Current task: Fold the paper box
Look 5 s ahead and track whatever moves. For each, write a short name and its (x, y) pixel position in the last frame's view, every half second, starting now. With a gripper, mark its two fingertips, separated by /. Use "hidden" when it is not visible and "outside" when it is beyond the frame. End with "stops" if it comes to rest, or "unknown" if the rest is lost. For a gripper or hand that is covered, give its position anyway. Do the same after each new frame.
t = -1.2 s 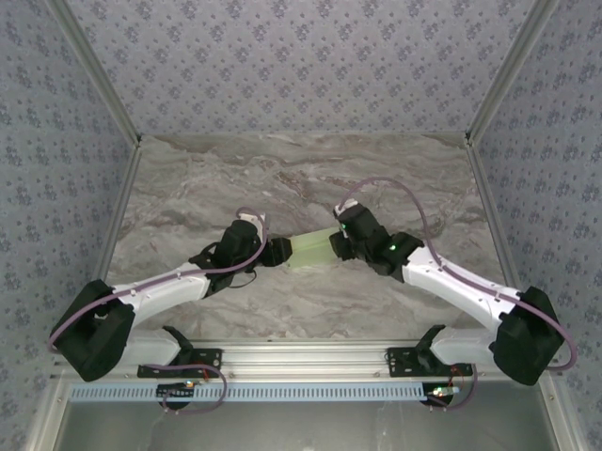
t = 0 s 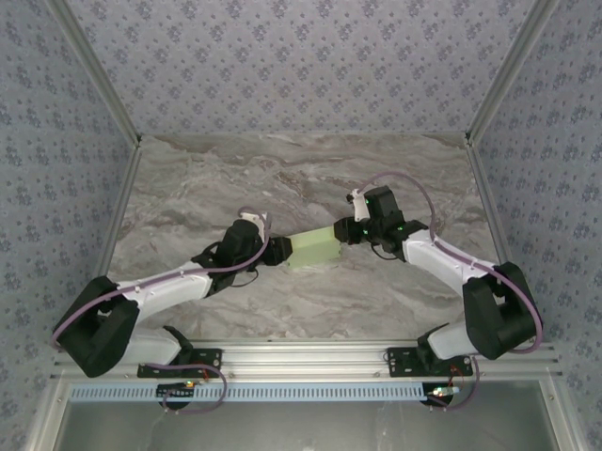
light green paper box: (313, 247) (314, 247) (314, 248) (314, 245) (312, 233) (313, 224) (311, 228) (312, 231) (313, 233) (313, 235) (318, 230)
robot's left gripper: (278, 245)/(290, 244) (280, 245)/(292, 245) (280, 244)/(293, 243) (284, 245)/(295, 244) (282, 228)/(292, 228) (283, 222)/(293, 221) (284, 239)/(295, 239) (285, 247)/(299, 248) (275, 234)/(293, 234) (280, 232)/(296, 230) (291, 228)/(304, 225)
robot's right gripper: (336, 229)/(344, 228) (337, 232)/(347, 231) (336, 234)/(347, 232) (333, 234)/(343, 233) (331, 220)/(339, 219) (332, 219)/(341, 217) (332, 239)/(341, 237) (332, 248)/(344, 244) (337, 234)/(351, 230) (331, 234)/(344, 234) (335, 228)/(346, 229)

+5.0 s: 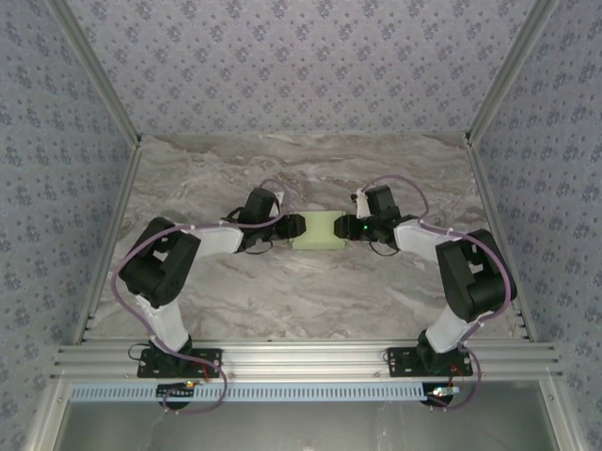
light green paper box: (318, 230) (317, 216) (314, 214) (310, 213) stops
robot's left gripper: (291, 227)/(304, 225) (290, 212)/(305, 211) (276, 208)/(292, 205) (252, 196)/(273, 195) (172, 216)/(207, 209) (169, 229)/(202, 223) (172, 221)/(203, 218) stops
robot's right gripper: (335, 228)/(346, 229) (333, 216)/(345, 217) (325, 208)/(338, 208) (343, 190)/(366, 187) (395, 216)/(430, 217) (408, 226)/(442, 228) (404, 217)/(436, 218) stops

